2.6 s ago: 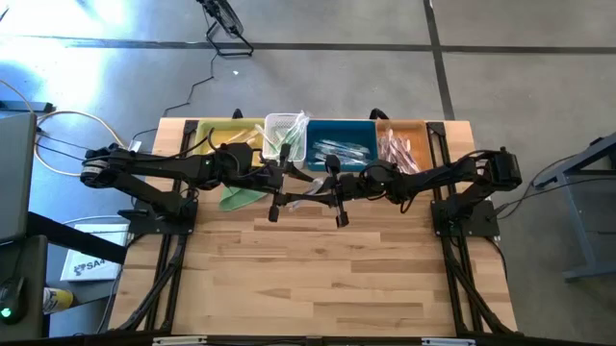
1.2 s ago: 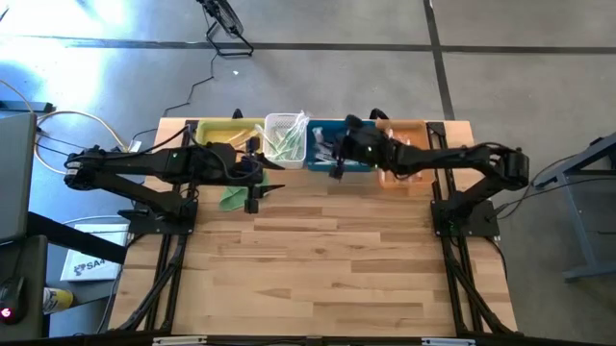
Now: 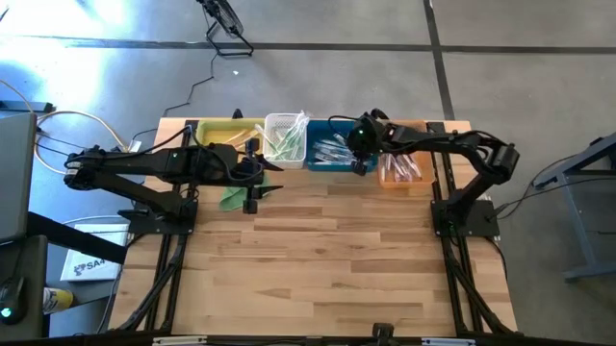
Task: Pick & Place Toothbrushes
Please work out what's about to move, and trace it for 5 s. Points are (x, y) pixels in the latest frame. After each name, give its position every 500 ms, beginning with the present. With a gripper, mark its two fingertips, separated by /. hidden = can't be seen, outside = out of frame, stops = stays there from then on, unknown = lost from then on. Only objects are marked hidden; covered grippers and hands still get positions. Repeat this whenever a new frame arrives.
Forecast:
robot's left gripper: (283, 170)/(283, 184) (283, 170)/(282, 185) (282, 166)/(282, 181) (284, 163)/(285, 171) (296, 166)/(296, 166) (298, 184)/(298, 184) (287, 176)/(287, 176) (260, 171)/(260, 171) (245, 176)/(245, 176) (237, 182)/(237, 182) (236, 187)/(236, 187)
robot's right gripper: (352, 150)/(352, 149) (348, 150)/(351, 143) (344, 146)/(346, 142) (341, 150)/(341, 150) (339, 162)/(339, 162) (347, 182)/(347, 182) (369, 172)/(369, 172) (385, 170)/(385, 170) (395, 171)/(395, 171) (403, 170)/(403, 170) (408, 171)/(408, 171)

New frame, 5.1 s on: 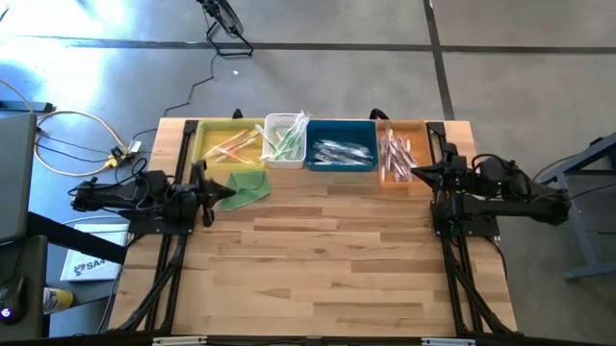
robot's left gripper: (237, 191)/(237, 191) (245, 200)/(245, 200) stops
robot's right gripper: (410, 170)/(410, 170) (412, 170)/(412, 170) (419, 164)/(419, 164) (406, 169)/(406, 169) (388, 186)/(388, 186) (389, 180)/(389, 180) stops

